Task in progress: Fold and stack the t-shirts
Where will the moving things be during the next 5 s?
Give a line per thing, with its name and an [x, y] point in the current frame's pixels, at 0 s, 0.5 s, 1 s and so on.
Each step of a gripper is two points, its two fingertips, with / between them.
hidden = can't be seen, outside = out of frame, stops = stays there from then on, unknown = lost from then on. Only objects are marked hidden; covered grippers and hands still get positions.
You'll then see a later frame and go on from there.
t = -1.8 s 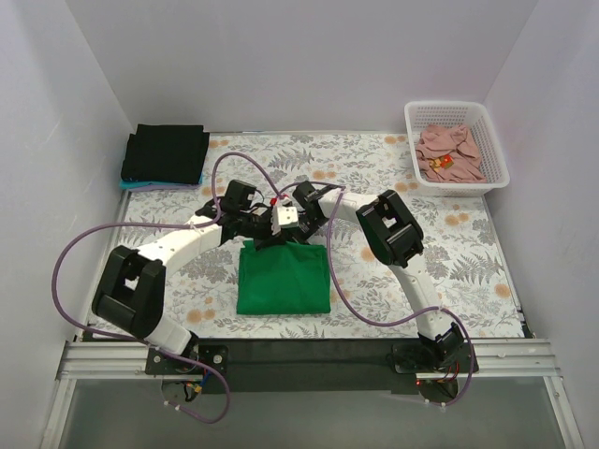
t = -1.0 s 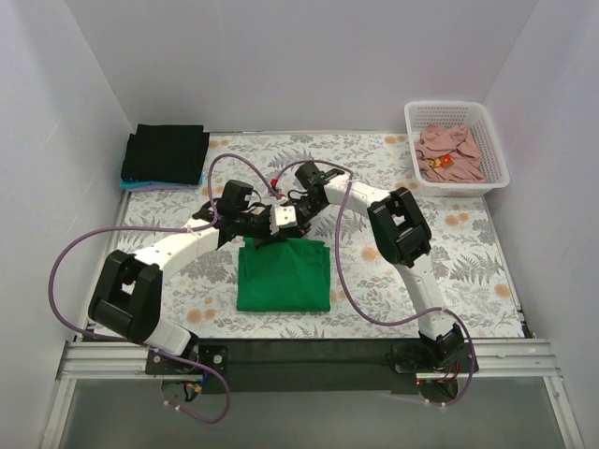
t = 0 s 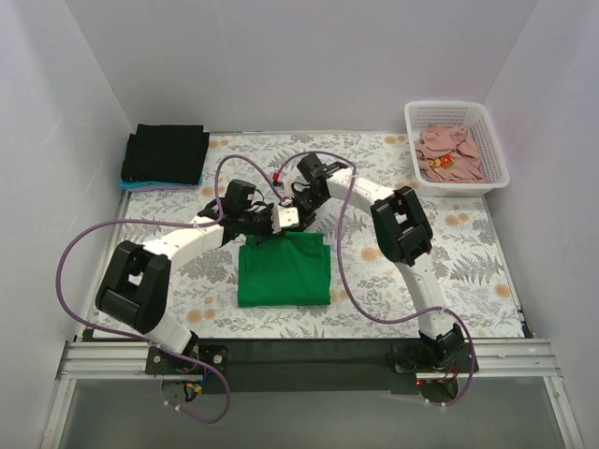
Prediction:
green t-shirt: [285, 269] [285, 269] [285, 266] [283, 252] [282, 242] stops
robot's left gripper: [284, 232]/[285, 234] [266, 208]/[275, 219] [272, 267]/[281, 263] [264, 225]/[272, 219] [276, 266]/[280, 250] [269, 266]/[278, 247] [254, 262]/[263, 243] [198, 207]/[217, 193] [176, 227]/[197, 206] [177, 232]/[198, 210] [178, 233]/[198, 210]
robot's right gripper: [286, 240]/[291, 236] [320, 200]/[326, 195] [297, 266]/[304, 266] [313, 218]/[320, 218] [289, 254]/[298, 258] [296, 255]/[306, 265] [310, 250]/[322, 258] [277, 226]/[292, 208] [246, 265]/[249, 253] [241, 273]/[244, 261] [243, 281]/[245, 272]

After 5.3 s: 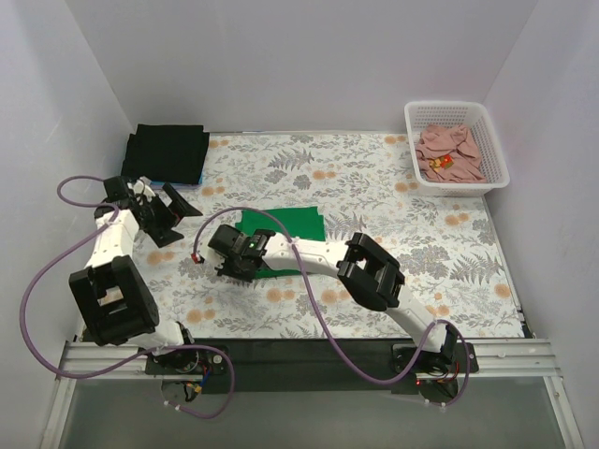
green t-shirt: [283, 242] [285, 240] [282, 240] [280, 240] [280, 240] [273, 225] [253, 186] [227, 147] [206, 142] [203, 136] [199, 129]
robot's left gripper: [183, 236]/[201, 213] [201, 250]/[213, 226] [229, 260]/[240, 234] [239, 251]/[246, 228] [250, 239]/[255, 226] [248, 221]/[250, 219] [230, 175]/[233, 174] [210, 129]/[213, 129] [193, 122]/[197, 123] [193, 116]/[196, 116] [190, 110]/[194, 111]
robot's right gripper: [243, 274]/[243, 274] [244, 257]/[244, 257] [238, 248]/[238, 248] [235, 249]/[235, 249] [234, 244]/[234, 244] [234, 247]/[244, 229] [288, 213]/[303, 196] [292, 219]/[306, 203] [292, 220]/[305, 204] [290, 223]/[307, 202] [289, 225]/[307, 203]

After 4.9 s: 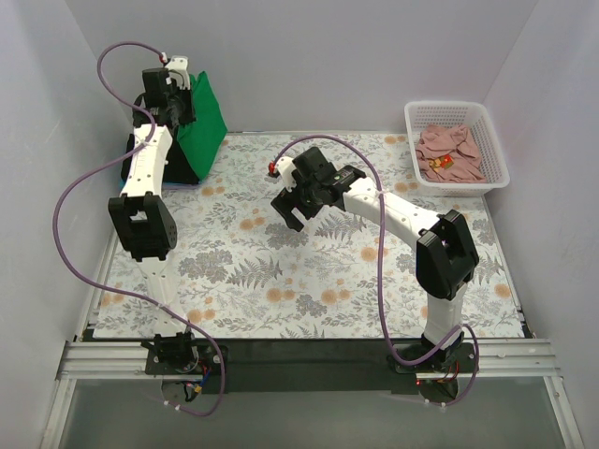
green t-shirt: [199, 129] [195, 132] [180, 134] [173, 146] [171, 152] stops
robot's left gripper: [190, 110]/[194, 110] [182, 114]/[185, 114] [162, 117]/[165, 117] [148, 137]/[151, 137] [144, 148]/[148, 148] [121, 134]/[141, 135] [121, 132]/[133, 131] [126, 160]/[131, 159] [124, 173]/[129, 171] [92, 121]/[126, 114] [192, 192]/[220, 193]
robot's right gripper: [289, 225]/[307, 203] [289, 225]/[307, 203] [289, 226]/[307, 204] [289, 231]/[306, 210] [290, 234]/[307, 213] [289, 235]/[306, 214] [294, 243]/[310, 222] [296, 244]/[313, 223] [303, 242]/[319, 221] [347, 200]/[372, 182] [382, 226]/[410, 214]

